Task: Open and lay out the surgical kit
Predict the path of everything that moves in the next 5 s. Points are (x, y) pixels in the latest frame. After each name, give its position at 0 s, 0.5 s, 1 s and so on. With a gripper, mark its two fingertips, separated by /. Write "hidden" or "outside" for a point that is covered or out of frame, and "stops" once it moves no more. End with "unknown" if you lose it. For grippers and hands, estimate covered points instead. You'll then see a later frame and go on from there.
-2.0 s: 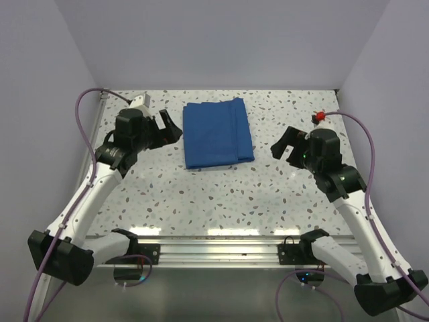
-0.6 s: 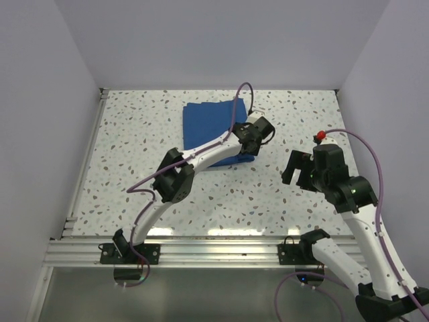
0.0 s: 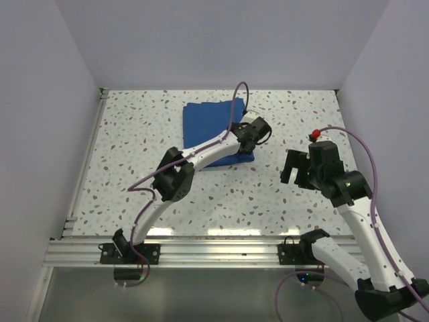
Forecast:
blue surgical drape: (218, 134) (218, 134) (218, 134) (192, 137) (191, 138) (191, 138) (200, 136) (214, 135) (219, 135) stops
robot's left gripper: (228, 145)/(241, 148) (230, 147)/(231, 148) (206, 123)/(206, 123) (122, 157)/(143, 150) (129, 169)/(150, 162) (140, 172)/(147, 170) (143, 166)/(143, 166) (139, 163)/(142, 162) (134, 164)/(155, 157) (132, 167)/(152, 160) (134, 172)/(154, 166)
robot's right gripper: (282, 175)/(307, 180) (281, 175)/(307, 180) (272, 155)/(296, 160) (236, 136)/(258, 137) (192, 148)/(213, 144) (204, 155)/(206, 155) (238, 139)/(238, 139) (294, 156)/(316, 163) (294, 125)/(315, 138) (281, 111)/(295, 121) (273, 97)/(289, 103)

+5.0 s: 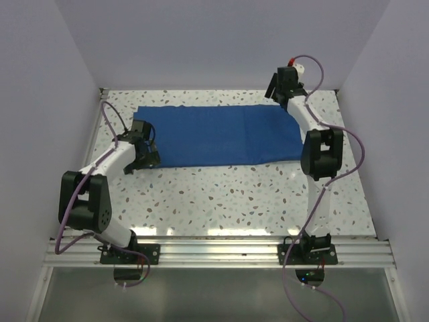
blue surgical drape: (219, 135) (219, 135) (219, 135) (219, 135) (219, 135) (216, 142) (214, 155) (216, 166) (217, 168) stops
robot's left gripper: (134, 172)/(154, 166) (135, 175)/(155, 170) (136, 177)/(155, 172) (136, 177)/(156, 172) (138, 169)/(157, 163) (137, 149)/(157, 143) (142, 127)/(161, 119) (143, 144)/(163, 134) (141, 195)/(158, 182) (150, 195)/(162, 185) (161, 201)/(161, 201)
robot's right gripper: (273, 95)/(288, 101) (284, 98)/(299, 104) (286, 107)/(293, 110) (290, 109)/(291, 109) (281, 104)/(281, 104) (255, 134)/(255, 134) (281, 194)/(281, 194) (275, 206)/(299, 210) (268, 178)/(295, 181) (271, 183)/(298, 185) (271, 169)/(297, 171)

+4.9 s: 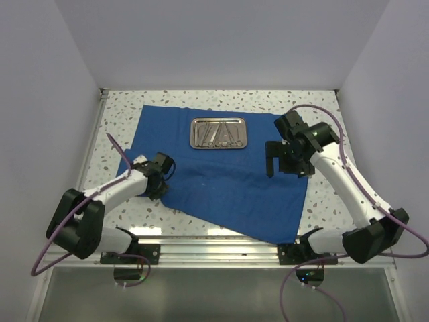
steel instrument tray: (219, 133) (219, 133) (219, 133) (219, 133) (219, 133) (219, 131) (211, 123) (211, 123) (211, 123) (214, 127) (215, 129)
steel scalpel handle: (196, 134) (196, 134) (196, 134) (196, 134) (196, 134) (196, 132) (190, 125) (190, 125) (190, 125) (192, 129) (194, 131)
steel tweezers: (214, 133) (214, 133) (214, 133) (214, 133) (214, 133) (214, 131) (208, 124) (208, 123) (208, 123) (211, 127) (212, 129)
thin steel tweezers: (206, 134) (206, 134) (206, 134) (206, 134) (206, 134) (206, 132) (199, 125) (199, 125) (199, 125) (202, 129) (203, 131)
steel scalpel handle: (202, 134) (202, 134) (202, 134) (202, 134) (202, 134) (202, 132) (196, 125) (196, 125) (196, 125) (199, 129) (200, 131)
steel ring-handled scissors and clamps: (226, 136) (226, 136) (226, 136) (226, 136) (226, 136) (226, 134) (219, 126) (218, 126) (219, 126) (221, 130) (223, 132)
robot's left gripper: (160, 195)/(160, 195) (163, 225)/(168, 223) (171, 181)/(194, 172) (132, 136)/(150, 128) (131, 137)/(148, 130) (142, 126)/(142, 126) (130, 123)/(133, 122) (116, 135)/(135, 124) (168, 179)/(183, 174) (179, 191)/(194, 186) (182, 163)/(204, 158)
robot's right gripper: (271, 175)/(298, 176) (260, 142)/(283, 147) (276, 144)/(297, 152) (286, 139)/(304, 150) (293, 142)/(311, 152) (296, 142)/(296, 142) (290, 130)/(292, 131) (300, 132)/(319, 146) (262, 175)/(262, 175) (270, 188)/(270, 188) (273, 180)/(293, 189)

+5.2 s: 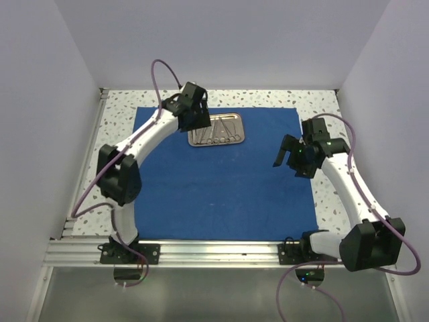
steel scalpel handle: (194, 132) (194, 132) (194, 132) (194, 132) (192, 125) (178, 169) (170, 206) stops
robot's left gripper: (193, 129)/(208, 126) (191, 123)/(201, 121) (190, 123)/(199, 121) (195, 122)/(195, 122) (193, 114)/(193, 114) (178, 143)/(178, 143) (166, 188)/(181, 186) (200, 114)/(214, 113) (206, 118)/(217, 117) (212, 119)/(217, 118) (214, 118)/(214, 118)
robot's right gripper: (274, 165)/(295, 174) (283, 168)/(301, 176) (285, 173)/(302, 181) (285, 175)/(301, 182) (280, 174)/(295, 180) (272, 164)/(286, 170) (263, 165)/(279, 171) (266, 167)/(283, 173) (275, 175)/(294, 180) (278, 174)/(298, 178) (279, 174)/(299, 179)

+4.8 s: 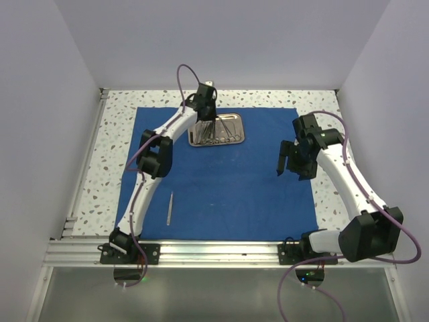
steel tweezers: (212, 130) (211, 126) (194, 132) (177, 195) (178, 201) stops
thin steel tweezers: (204, 132) (204, 132) (204, 132) (204, 132) (204, 132) (204, 132) (204, 132) (203, 133) (195, 143) (175, 183) (174, 200)
robot's left gripper: (215, 118)/(215, 118) (213, 111)/(213, 111) (197, 116)/(197, 116) (181, 181)/(181, 181) (192, 147)/(203, 148) (203, 124)/(211, 124) (205, 126)/(208, 126) (205, 126)/(205, 126) (197, 122)/(197, 122) (177, 182)/(177, 182) (169, 181)/(186, 180)
robot's right gripper: (279, 174)/(299, 178) (278, 176)/(298, 181) (273, 179)/(292, 184) (271, 181)/(289, 186) (273, 183)/(292, 188) (277, 182)/(297, 187) (278, 183)/(298, 188) (278, 183)/(298, 187) (277, 181)/(296, 186) (273, 184)/(291, 189) (273, 184)/(291, 189)

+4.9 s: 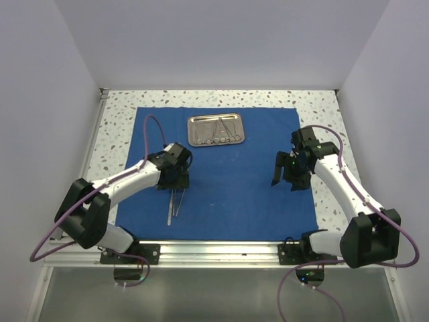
steel scalpel handle: (196, 132) (196, 132) (196, 132) (196, 132) (196, 132) (196, 132) (196, 128) (196, 160) (205, 201) stops
robot's left gripper: (167, 187)/(184, 186) (188, 131)/(201, 130) (195, 119)/(204, 118) (196, 120)/(203, 119) (195, 121)/(198, 121) (197, 122)/(197, 122) (200, 121)/(200, 121) (197, 143)/(197, 143) (203, 187)/(210, 186) (208, 134)/(217, 132) (200, 125)/(208, 126)
robot's right gripper: (273, 184)/(291, 189) (274, 184)/(292, 189) (277, 180)/(296, 186) (279, 179)/(298, 184) (281, 177)/(300, 183) (278, 179)/(297, 185) (277, 177)/(294, 183) (275, 175)/(293, 182) (275, 177)/(292, 184) (277, 177)/(295, 183) (280, 175)/(298, 183)

